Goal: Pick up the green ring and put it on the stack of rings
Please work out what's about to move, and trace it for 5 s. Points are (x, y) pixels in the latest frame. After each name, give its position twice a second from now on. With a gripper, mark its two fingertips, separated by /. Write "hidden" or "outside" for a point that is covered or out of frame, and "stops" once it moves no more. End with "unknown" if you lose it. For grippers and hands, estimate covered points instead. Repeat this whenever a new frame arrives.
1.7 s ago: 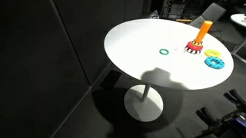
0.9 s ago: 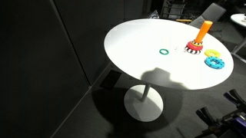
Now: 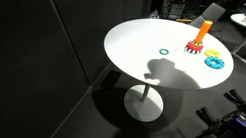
gripper: (231, 10)/(205, 7) (214, 19)/(193, 18) (211, 22)/(191, 21) (207, 21)/(188, 20) (198, 26)/(181, 25) (191, 34)/(176, 34) (186, 37)/(172, 36) (185, 38)/(171, 37) (182, 43)/(169, 43) (177, 48)/(164, 49) (173, 50)/(161, 51)

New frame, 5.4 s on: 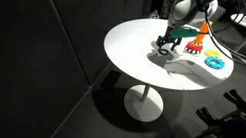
green ring: (164, 52) (164, 52) (165, 48) (166, 44) (167, 40) (176, 32) (186, 28) (199, 23) (210, 17) (210, 19) (210, 20)
gripper: (171, 50)/(159, 51) (171, 51)/(159, 51) (169, 51)/(160, 52) (169, 49)/(160, 50) (172, 40)/(163, 40) (180, 32)/(170, 32) (191, 28)/(180, 28) (205, 23)/(193, 22) (216, 18)/(204, 17) (221, 18)/(208, 16) (216, 21)/(203, 20)

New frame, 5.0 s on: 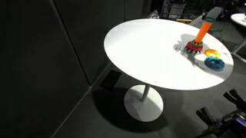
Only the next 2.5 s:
green ring: (210, 20) (206, 24) (201, 32) (197, 41) stops
gripper: (216, 21)/(203, 20) (212, 25)/(200, 24) (212, 26)/(196, 23) (211, 24)/(195, 21) (208, 25)/(192, 22) (206, 29)/(190, 27)

